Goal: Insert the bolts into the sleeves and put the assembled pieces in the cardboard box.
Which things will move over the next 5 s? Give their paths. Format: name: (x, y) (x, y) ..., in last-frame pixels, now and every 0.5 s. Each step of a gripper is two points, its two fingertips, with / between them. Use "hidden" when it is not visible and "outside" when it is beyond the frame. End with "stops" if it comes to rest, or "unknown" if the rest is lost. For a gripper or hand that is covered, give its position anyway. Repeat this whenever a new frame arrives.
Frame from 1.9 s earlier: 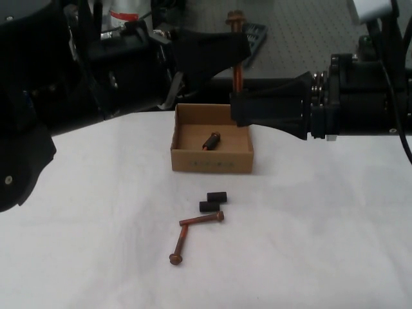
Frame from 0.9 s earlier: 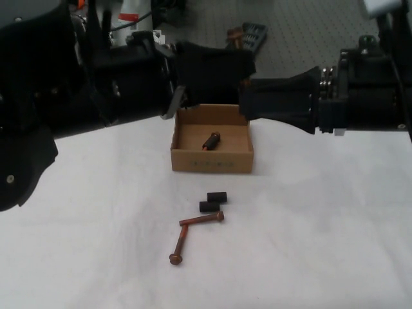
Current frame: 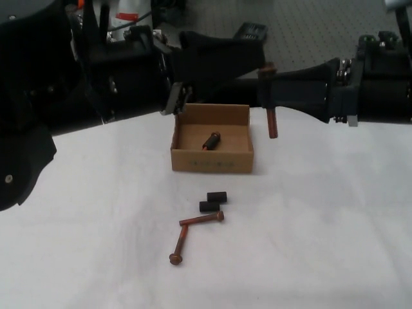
rusty flange bolt: (270, 100) (270, 101) (246, 109) (218, 104) (231, 126) (235, 137) (238, 144) stops
black sleeve: (268, 92) (268, 93) (244, 103) (217, 98) (230, 121) (236, 134) (240, 142) stops
bolt with black sleeve: (211, 142) (211, 142) (211, 142) (211, 142) (208, 142) (194, 143) (189, 143) (197, 143) (206, 142) (215, 142) (216, 142)
left gripper: (262, 53)/(253, 59) (255, 45)/(247, 52) (177, 86)/(171, 89) (103, 100)/(102, 101) (98, 107)/(98, 105) (93, 107)/(93, 105) (96, 113)/(96, 109) (112, 128)/(110, 122) (121, 137)/(118, 129) (142, 176)/(124, 152) (175, 209)/(159, 185)
right gripper: (263, 93)/(261, 94) (262, 94)/(261, 95) (237, 101)/(239, 99) (212, 97)/(213, 94) (225, 117)/(226, 111) (231, 105)/(233, 88) (255, 123)/(260, 100) (306, 186)/(317, 168) (339, 227)/(354, 212) (338, 223)/(354, 208) (337, 221)/(353, 207)

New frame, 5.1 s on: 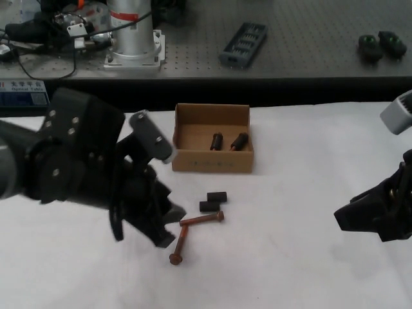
rusty flange bolt: (203, 219) (203, 219) (203, 219) (203, 219) (203, 219) (203, 219) (203, 220) (204, 223) (197, 201) (168, 176) (88, 194)
rusty flange bolt: (180, 245) (180, 245) (180, 245) (180, 245) (180, 245) (180, 245) (180, 245) (180, 246) (180, 254) stops
left gripper: (182, 214)/(167, 191) (190, 190)/(175, 167) (194, 222)/(184, 198) (216, 205)/(204, 181) (218, 214)/(208, 192) (216, 225)/(210, 205) (216, 231)/(214, 208) (214, 225)/(212, 214) (205, 201)/(204, 195) (177, 176)/(174, 170) (99, 195)/(95, 187)
right gripper: (337, 221)/(353, 207) (322, 207)/(335, 198) (321, 208)/(333, 199) (321, 208)/(333, 199) (321, 208)/(333, 199) (321, 208)/(333, 199) (321, 208)/(333, 199) (321, 208)/(333, 199) (321, 208)/(333, 199) (319, 208)/(332, 198) (307, 203)/(322, 188)

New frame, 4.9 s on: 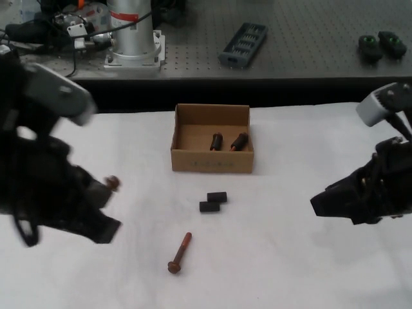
rusty flange bolt: (94, 197) (62, 183) (63, 177) (64, 175) (64, 175) (64, 174) (64, 173) (65, 171) (78, 132) (142, 69) (192, 25)
black sleeve: (217, 197) (217, 197) (217, 197) (217, 197) (217, 197) (216, 195) (218, 194) (228, 197) (239, 179) (254, 158) (243, 132)
left gripper: (106, 197)/(101, 190) (73, 185)/(70, 178) (76, 177)/(73, 170) (77, 175)/(73, 169) (77, 175)/(73, 169) (77, 175)/(74, 168) (77, 173)/(74, 167) (78, 171)/(75, 165) (94, 128)/(90, 122) (156, 60)/(152, 55) (201, 14)/(198, 12)
right gripper: (313, 207)/(328, 194) (279, 186)/(299, 161) (243, 181)/(247, 160) (223, 196)/(222, 176) (220, 200)/(218, 180) (221, 200)/(219, 181) (224, 202)/(223, 185) (233, 203)/(233, 192) (243, 187)/(244, 176) (257, 170)/(259, 160) (243, 148)/(246, 140)

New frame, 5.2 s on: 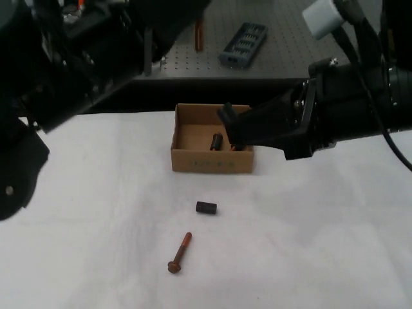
rusty flange bolt: (200, 13) (209, 56) (214, 39) (218, 39) (218, 39) (221, 40) (223, 40) (221, 31) (225, 24) (231, 23) (232, 24)
black sleeve: (230, 118) (229, 103) (225, 91) (223, 94) (223, 95) (239, 85) (245, 83) (242, 84) (240, 80) stops
left gripper: (209, 1)/(205, 0) (217, 44)/(213, 41) (223, 23)/(219, 19) (227, 23)/(223, 20) (228, 23)/(224, 20) (231, 26)/(227, 23) (232, 28)/(228, 25) (230, 16)/(226, 14) (235, 7)/(231, 4) (241, 6)/(238, 3) (242, 6)/(239, 4)
right gripper: (230, 136)/(233, 129) (228, 120)/(231, 114) (224, 108)/(227, 102) (222, 111)/(226, 106) (222, 111)/(225, 106) (241, 101)/(241, 97) (248, 98)/(249, 94) (245, 99)/(247, 95) (244, 97)/(246, 92) stops

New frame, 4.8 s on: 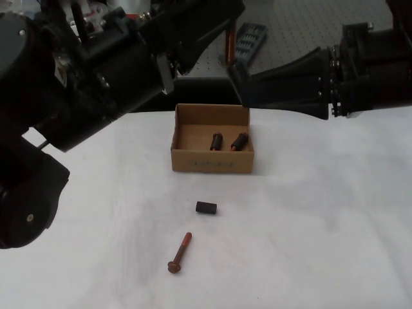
rusty flange bolt: (231, 23) (233, 26) (238, 28) (238, 28) (243, 29) (253, 39) (258, 53) (266, 63) (281, 81) (245, 88) (213, 96)
black sleeve: (239, 77) (239, 79) (241, 79) (241, 78) (254, 69) (266, 63) (268, 70) (271, 70) (276, 68) (241, 80) (211, 90)
left gripper: (241, 5)/(238, 3) (244, 8)/(240, 5) (248, 10)/(245, 7) (248, 10)/(244, 7) (249, 11)/(245, 9) (255, 25)/(251, 23) (261, 42)/(256, 41) (258, 34)/(250, 38) (247, 13)/(236, 27) (142, 112)/(137, 113) (52, 166)/(48, 162)
right gripper: (243, 95)/(245, 91) (243, 97)/(245, 92) (245, 97)/(247, 92) (244, 95)/(246, 90) (257, 86)/(259, 82) (268, 80)/(270, 76) (271, 87)/(272, 84) (274, 87)/(275, 83) (279, 84)/(279, 80) (243, 89)/(245, 85) (210, 95)/(212, 91)

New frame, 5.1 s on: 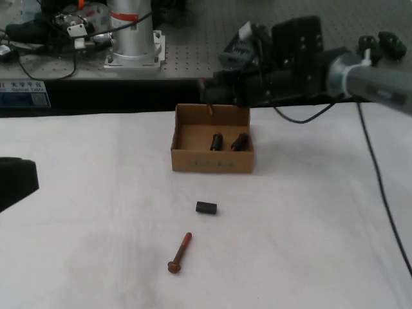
rusty flange bolt: (207, 97) (199, 125) (182, 139) (189, 140) (199, 140) (207, 141) (210, 142) hidden hidden (210, 142) (210, 142)
black sleeve: (205, 92) (198, 121) (182, 137) (189, 138) (199, 139) (207, 141) (210, 142) hidden hidden (210, 142) (210, 142)
left gripper: (35, 175)/(31, 170) (31, 175)/(26, 169) (25, 172)/(19, 165) (25, 177)/(18, 170) (28, 187)/(19, 180) (28, 189)/(19, 182) (30, 191)/(20, 184) (32, 198)/(22, 191) (35, 205)/(24, 198) stops
right gripper: (204, 96)/(206, 92) (205, 116)/(210, 106) (205, 116)/(215, 96) (239, 148)/(252, 120) (280, 215)/(293, 188) (291, 211)/(304, 184) (278, 202)/(290, 175) (242, 210)/(249, 186) (206, 218)/(208, 196) (206, 218)/(207, 201) (205, 218)/(207, 204)

